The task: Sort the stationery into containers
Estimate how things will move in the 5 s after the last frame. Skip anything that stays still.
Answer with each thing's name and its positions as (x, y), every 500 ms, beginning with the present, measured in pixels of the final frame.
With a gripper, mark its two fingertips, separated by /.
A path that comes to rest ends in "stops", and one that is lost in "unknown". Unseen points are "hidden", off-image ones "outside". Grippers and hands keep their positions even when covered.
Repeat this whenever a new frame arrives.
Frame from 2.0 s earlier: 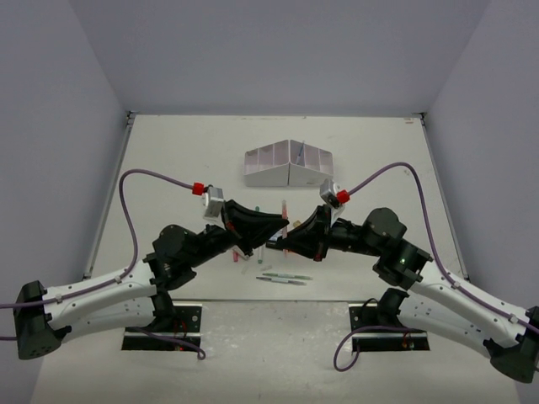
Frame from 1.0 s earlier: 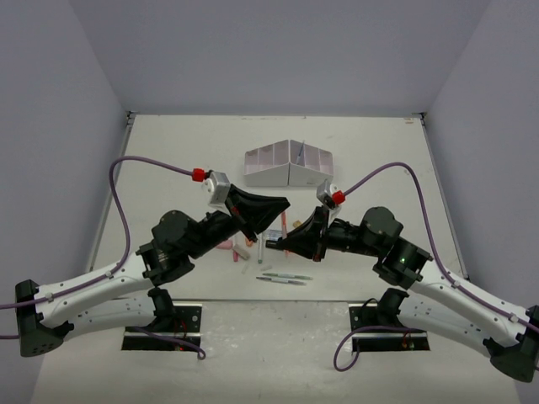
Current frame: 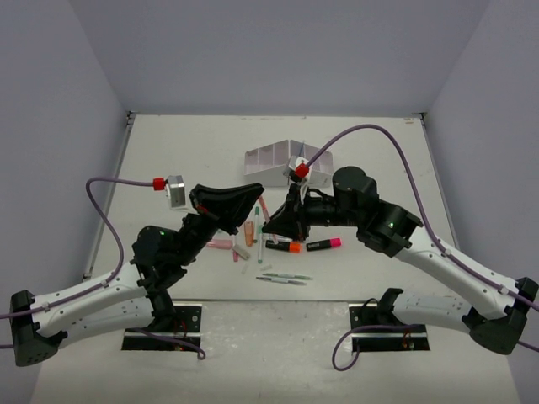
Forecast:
orange pen: (267, 215) (273, 198) hidden hidden hidden (299, 153) stops
robot's left gripper: (265, 189)/(266, 190) (270, 188)/(274, 191) (190, 180)/(220, 176) (177, 206)/(209, 203) (182, 212)/(215, 210) (202, 227)/(234, 225) (220, 251)/(243, 251) (215, 240)/(244, 241) (212, 238)/(242, 241) stops
robot's right gripper: (263, 224)/(263, 222) (250, 222)/(251, 221) (290, 169)/(291, 169) (303, 134)/(304, 134) (292, 155)/(308, 153) (302, 131)/(319, 129) (296, 215)/(307, 209) (288, 274)/(293, 266) (290, 271)/(294, 263) (290, 274)/(293, 267) (286, 281)/(289, 273)

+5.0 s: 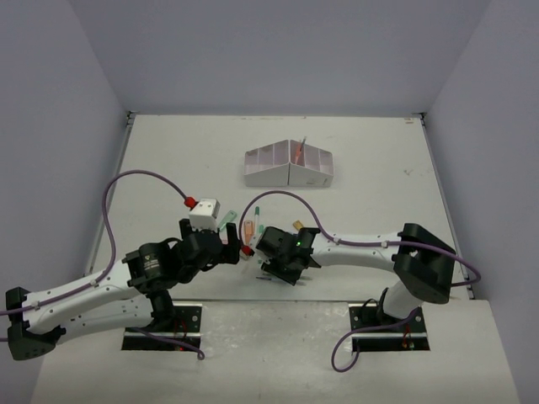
purple pen: (280, 280) (280, 281) (280, 282) (279, 283) (279, 272) (308, 235) (323, 227) (328, 228) (325, 231) (308, 240) (287, 252)
robot's left gripper: (210, 239)/(240, 243) (200, 238)/(230, 237) (194, 237)/(223, 234) (188, 234)/(217, 229) (183, 227)/(213, 220) (220, 237)/(249, 239) (250, 244)/(261, 247) (242, 263)/(247, 264) (247, 264)/(248, 264) (258, 247)/(259, 247) (273, 204)/(273, 205)
robot's right gripper: (287, 280)/(290, 273) (283, 285)/(285, 278) (282, 285)/(284, 279) (281, 286)/(281, 284) (280, 279)/(280, 276) (305, 233)/(307, 231) (328, 225)/(331, 224) (326, 229)/(329, 228) (324, 232)/(327, 231) (316, 237)/(318, 236) (277, 263)/(278, 261)

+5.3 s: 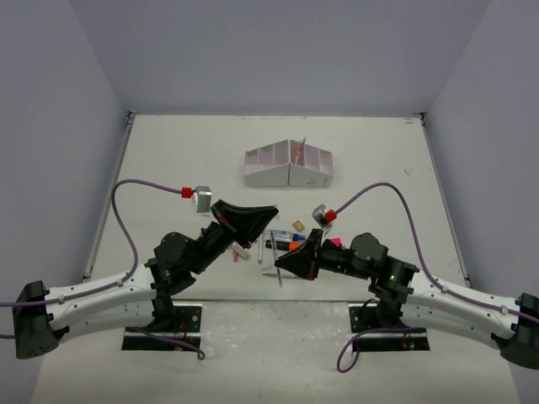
purple pen: (276, 258) (280, 255) (282, 254) (285, 253) (284, 254) (284, 255) (286, 254) (287, 252) (290, 249) (288, 246) (287, 237)
clear pen cap: (276, 212) (277, 213) (280, 216) (283, 219) (282, 219) (281, 218) (284, 218) (285, 218) (285, 216) (285, 218) (285, 210)
robot's left gripper: (276, 207)/(276, 207) (276, 208)/(276, 208) (279, 212)/(279, 213) (282, 214)/(282, 214) (281, 214)/(281, 214) (281, 213)/(281, 214) (282, 214)/(282, 214) (286, 215)/(286, 215) (284, 214)/(285, 214) (285, 216)/(285, 216) (289, 224)/(289, 224)
robot's right gripper: (275, 262)/(276, 260) (278, 258)/(279, 256) (281, 257)/(282, 256) (283, 255)/(284, 254) (282, 257)/(283, 256) (283, 258)/(284, 257) (285, 255)/(286, 254) (286, 255)/(287, 253) (289, 251)/(290, 249) (286, 246)/(287, 244) (285, 239)/(286, 237)

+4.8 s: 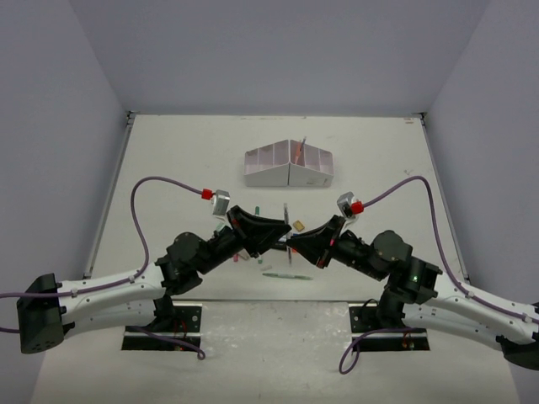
purple pen: (288, 237) (286, 238) (284, 237) (281, 238) (279, 238) (273, 229) (265, 225) (267, 205) (306, 144) hidden (295, 152)
robot's left gripper: (288, 222)/(289, 225) (289, 226)/(289, 226) (286, 221)/(290, 229) (277, 203)/(284, 212) (282, 209)/(282, 209) (278, 201)/(278, 201) (278, 197)/(278, 198) (241, 184)/(267, 193) (209, 195)/(240, 195) (200, 212)/(229, 213) (203, 215)/(232, 217)
robot's right gripper: (286, 240)/(288, 238) (280, 241)/(283, 235) (272, 242)/(272, 240) (269, 248)/(269, 246) (269, 247)/(270, 245) (266, 233)/(267, 231) (253, 233)/(254, 231) (257, 207)/(258, 206) (306, 138)/(308, 138) (301, 138)/(303, 138) (293, 146)/(304, 144)

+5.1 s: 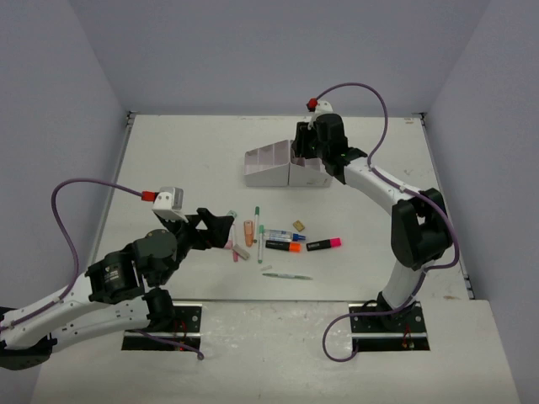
green pen: (287, 276) (287, 276) (287, 276) (287, 276) (287, 276) hidden hidden (361, 203) (353, 207) (347, 208) (345, 209)
robot's left gripper: (203, 215)/(232, 217) (212, 220)/(245, 223) (184, 216)/(216, 213) (183, 217)/(216, 215) (186, 217)/(219, 216) (185, 218)/(218, 215) (197, 211)/(228, 199) (232, 238)/(256, 218) (243, 266)/(260, 251) (257, 268)/(267, 259) (260, 269)/(270, 260)
robot's right gripper: (293, 145)/(304, 144) (296, 175)/(308, 167) (289, 271)/(293, 260) (288, 282)/(290, 273) (286, 279)/(287, 275) (287, 276)/(288, 275) (323, 227)/(324, 227) (360, 203)/(361, 202) (355, 206)/(356, 206) (348, 207)/(349, 207) (345, 209)/(346, 209)

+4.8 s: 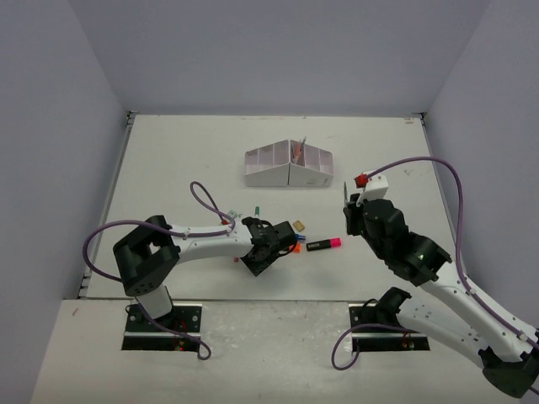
green pen: (346, 208) (344, 210) (344, 210) (343, 210) (343, 210) (339, 212) (319, 225) (299, 237) (285, 247) stops
clear pen cap: hidden hidden hidden hidden hidden (277, 264) (279, 246) (280, 228) (280, 216) stops
robot's left gripper: (259, 269)/(269, 260) (261, 270)/(271, 262) (261, 271)/(269, 265) (264, 270)/(269, 266) (268, 267)/(271, 265) (276, 262)/(277, 262) (276, 233)/(276, 233) (279, 199)/(280, 199) (279, 209)/(279, 209) stops
robot's right gripper: (346, 208)/(347, 208) (344, 209)/(345, 209) (343, 209)/(344, 209) (343, 209)/(343, 209) (343, 209)/(344, 209) (344, 209)/(345, 209) (335, 215)/(336, 215) (290, 246)/(290, 245) (284, 250)/(284, 249) stops

